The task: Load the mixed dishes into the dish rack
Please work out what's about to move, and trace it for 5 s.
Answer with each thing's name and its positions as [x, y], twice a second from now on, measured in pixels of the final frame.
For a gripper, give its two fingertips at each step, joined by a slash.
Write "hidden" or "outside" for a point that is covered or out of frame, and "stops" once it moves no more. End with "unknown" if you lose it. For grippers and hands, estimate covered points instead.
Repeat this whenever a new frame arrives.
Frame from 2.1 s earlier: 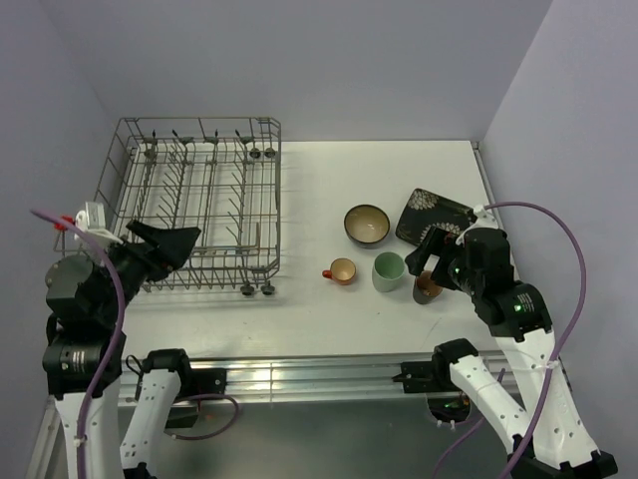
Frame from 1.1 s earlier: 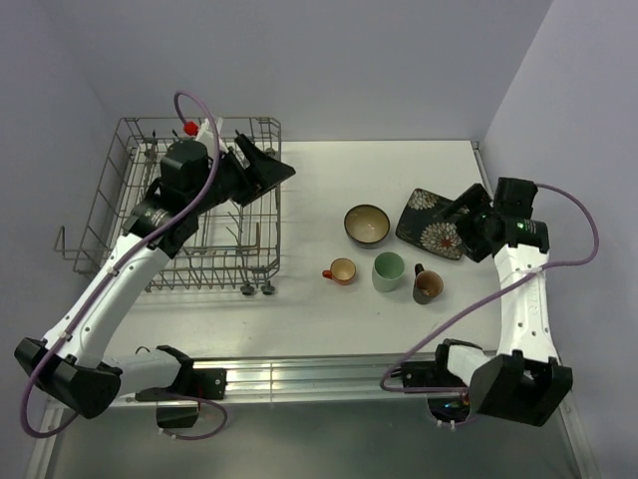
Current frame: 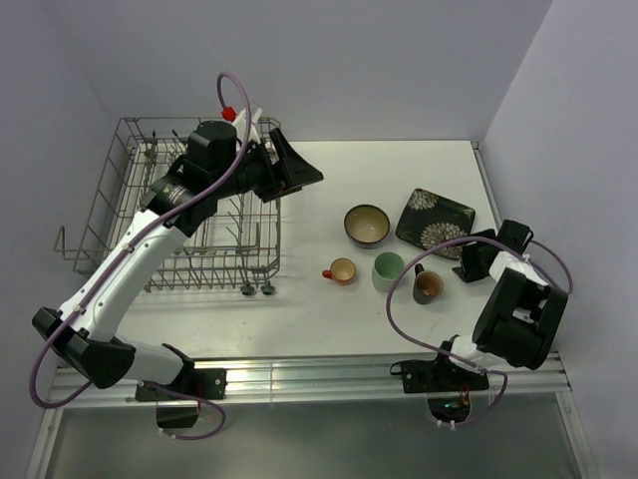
black square floral plate: [436, 224] [435, 222] [433, 216] [433, 220] [433, 216] [432, 209] [420, 188] [387, 173] [364, 179] [351, 168] [335, 167]
robot's left gripper: [301, 185]/[321, 174] [303, 183]/[324, 172] [314, 186]/[337, 177] [324, 191]/[347, 182] [330, 198]/[353, 190] [332, 202]/[355, 194] [334, 198]/[358, 188] [324, 195]/[348, 183] [323, 192]/[346, 179] [327, 183]/[337, 175] [319, 173]/[321, 171]
robot's right gripper: [449, 244]/[454, 268] [452, 247]/[454, 260] [453, 244]/[453, 244] [454, 244]/[454, 245] [453, 241]/[453, 242] [453, 232]/[453, 234] [444, 215]/[444, 216] [417, 196]/[417, 197] [398, 203]/[398, 204] [386, 195]/[387, 196] [373, 189]/[375, 194]

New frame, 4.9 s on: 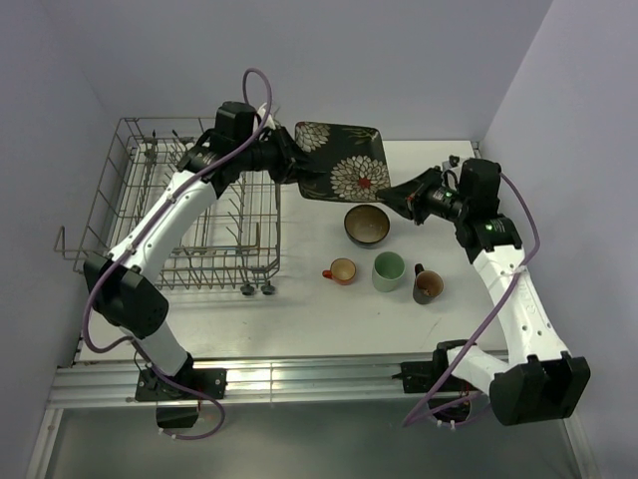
black square floral plate: [342, 163] [316, 179] [299, 201] [298, 219] [301, 225] [298, 237] [300, 237] [280, 183] [245, 172] [224, 155] [214, 154]
robot's left gripper: [323, 173]/[324, 171] [296, 186]/[298, 185] [279, 206]/[281, 206] [275, 221]/[277, 221] [279, 227]/[281, 227] [276, 234]/[277, 234] [252, 223]/[270, 222] [200, 233]/[229, 225] [190, 270]/[219, 261] [191, 287]/[219, 278] [193, 288]/[222, 274]
robot's right gripper: [377, 194]/[377, 195] [362, 175]/[374, 199] [336, 187]/[352, 196] [334, 198]/[351, 198] [326, 213]/[329, 207] [323, 220]/[324, 219] [324, 227]/[326, 225] [308, 173]/[311, 170] [257, 151]/[259, 148] [237, 146]/[238, 142] [221, 137]/[222, 133]

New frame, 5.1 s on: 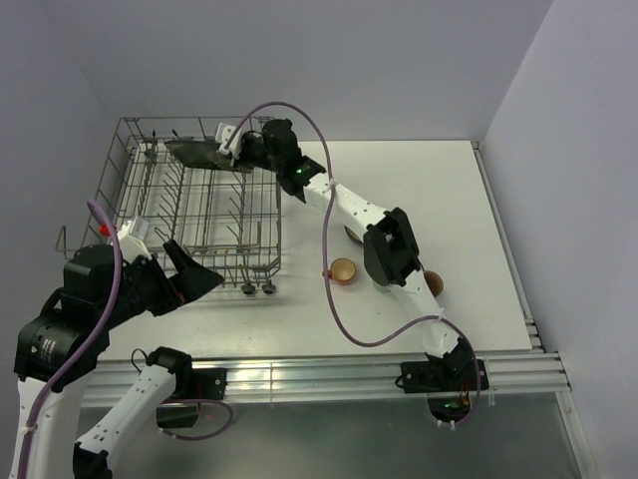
black square floral plate: [211, 157] [211, 155] [208, 127] [212, 130] [212, 138] [211, 134] [214, 134] [221, 142] [221, 141] [222, 144] [223, 149]
robot's left gripper: [193, 289]/[221, 275] [198, 295]/[227, 280] [200, 299]/[229, 283] [201, 299]/[229, 282] [202, 301]/[229, 283] [202, 301]/[229, 283] [201, 302]/[228, 285] [202, 305]/[228, 287] [203, 307]/[228, 289] stops
robot's right gripper: [222, 146]/[223, 142] [222, 146]/[223, 142] [225, 122]/[226, 118] [229, 122]/[230, 118] [229, 132]/[230, 128] [229, 128]/[230, 124] [231, 127]/[232, 123] [237, 134]/[238, 130] [237, 136]/[238, 132] [236, 138]/[237, 135] [228, 141]/[231, 133]

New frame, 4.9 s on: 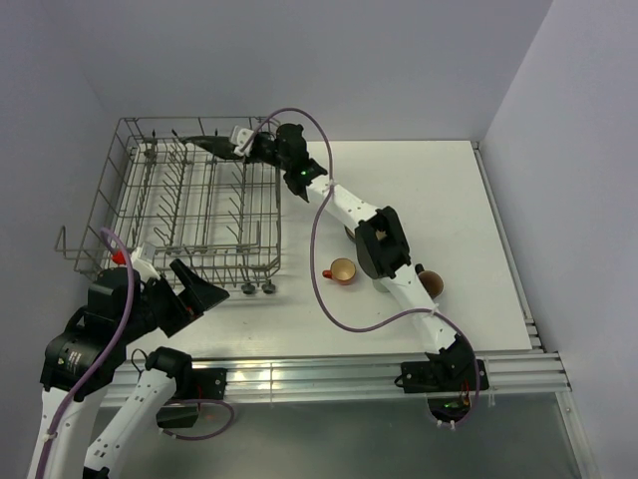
black square floral plate: [223, 149] [223, 149] [221, 150] [223, 150] [227, 150] [230, 151] [233, 151] stops
robot's left gripper: [202, 310]/[226, 291] [202, 311]/[226, 292] [202, 310]/[226, 291] [179, 205]/[213, 188] [175, 160]/[202, 129] [183, 152]/[194, 115] [197, 159]/[200, 123] [212, 155]/[213, 122] [220, 152]/[220, 129] [221, 134]/[221, 132] [221, 134]/[221, 132]
robot's right gripper: [229, 141]/[231, 133] [227, 143]/[231, 130] [223, 148]/[227, 136] [226, 152]/[229, 139] [229, 152]/[239, 124] [246, 163]/[257, 132] [285, 168]/[302, 133] [327, 194]/[349, 160] [346, 203]/[369, 171] stops

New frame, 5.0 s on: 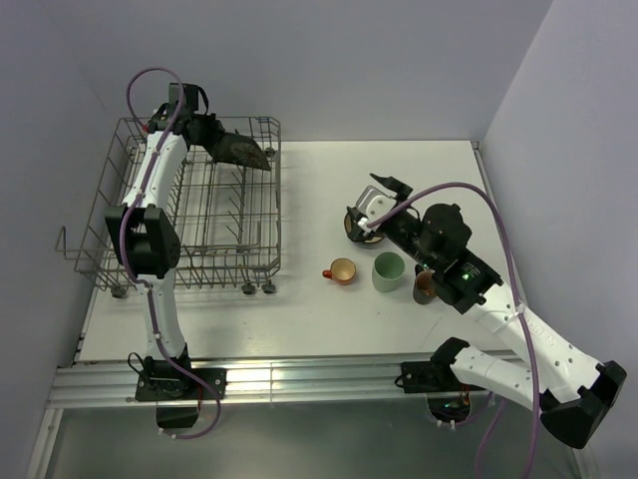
black square floral plate: [235, 150] [223, 147] stops
dark bowl with tan interior: [367, 225] [367, 225] [367, 225] [367, 225] [367, 225] [367, 225] [367, 225] [367, 225] [367, 225] [364, 225] [361, 183]
robot's left gripper: [221, 134]/[221, 132] [211, 130]/[211, 128] [208, 133]/[208, 131] [216, 138]/[216, 131] [217, 154]/[218, 126] [213, 168]/[215, 138] [207, 153]/[211, 119] [211, 175]/[205, 139] [212, 190]/[208, 155] [202, 196]/[200, 159] [193, 183]/[188, 140]
robot's right gripper: [348, 205]/[370, 174] [344, 207]/[365, 176] [341, 208]/[361, 177] [342, 208]/[363, 177] [341, 206]/[367, 179] [364, 176]/[395, 169] [374, 190]/[404, 193] [375, 220]/[399, 225] [374, 234]/[391, 239] [379, 235]/[379, 235] [390, 202]/[392, 202]

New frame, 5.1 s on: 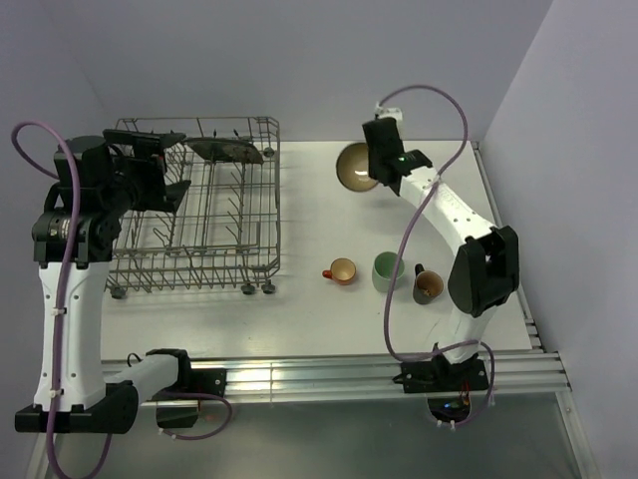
dark bowl with tan interior: [360, 167] [293, 133] [250, 153] [219, 164] [216, 185] [214, 180] [217, 174] [218, 172] [215, 176] [218, 174] [228, 164]
robot's left gripper: [188, 180]/[181, 135] [179, 179]/[173, 134] [169, 194]/[165, 147] [165, 202]/[159, 155] [164, 202]/[158, 155] [165, 203]/[158, 156] [167, 211]/[160, 164] [168, 210]/[160, 163] [168, 208]/[159, 162] [174, 193]/[173, 148] [180, 167]/[176, 129]
robot's right gripper: [382, 168]/[384, 168] [316, 119]/[318, 118] [265, 136]/[266, 134] [236, 139]/[237, 137] [227, 160]/[229, 158] [226, 157]/[227, 155] [229, 151]/[230, 149] [227, 153]/[228, 151] [221, 160]/[222, 158] [228, 155]/[229, 153] [243, 144]/[245, 142]

